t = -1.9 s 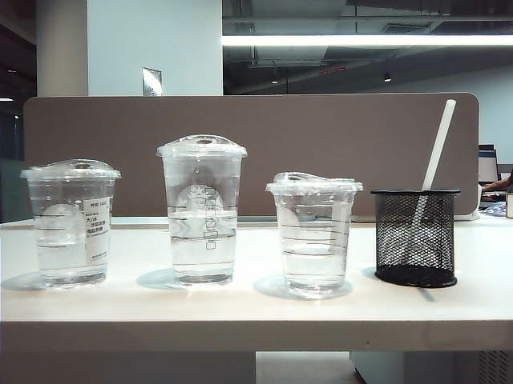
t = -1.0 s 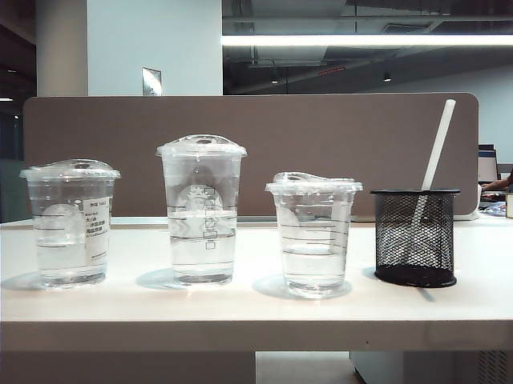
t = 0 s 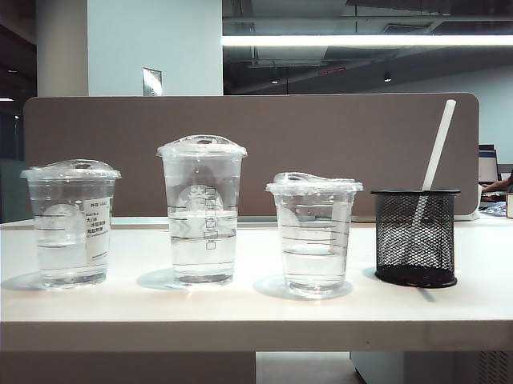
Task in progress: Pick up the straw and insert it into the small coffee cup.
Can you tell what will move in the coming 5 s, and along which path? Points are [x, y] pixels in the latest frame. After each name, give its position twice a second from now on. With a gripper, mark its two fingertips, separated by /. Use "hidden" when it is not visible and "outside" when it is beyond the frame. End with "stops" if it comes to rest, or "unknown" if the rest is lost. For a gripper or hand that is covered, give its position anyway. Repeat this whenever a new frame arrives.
white straw: [428, 182] [428, 182] [428, 182] [428, 182] [428, 182] [428, 182] [428, 182] [428, 182] [430, 182] [433, 165] [417, 124]
black mesh pen holder: [415, 238] [415, 238] [415, 238] [415, 238] [415, 238] [415, 238] [415, 238] [415, 238] [415, 238] [399, 237] [384, 235]
robot's right gripper: outside outside outside outside outside outside [499, 175]/outside [441, 169]/[469, 175] [417, 178]/[444, 183] [412, 174]/[419, 175] [403, 124]/[408, 125]

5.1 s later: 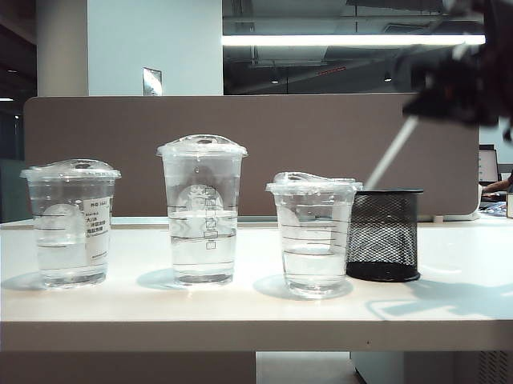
white straw: [414, 118] [373, 48] [324, 81] [320, 111] [312, 146] [305, 145] stops
robot's right gripper: [403, 109]/[408, 110] outside [332, 16]/[335, 19] [328, 40]/[332, 43] [292, 60]/[335, 87] outside [494, 2]/[497, 2] outside outside outside outside

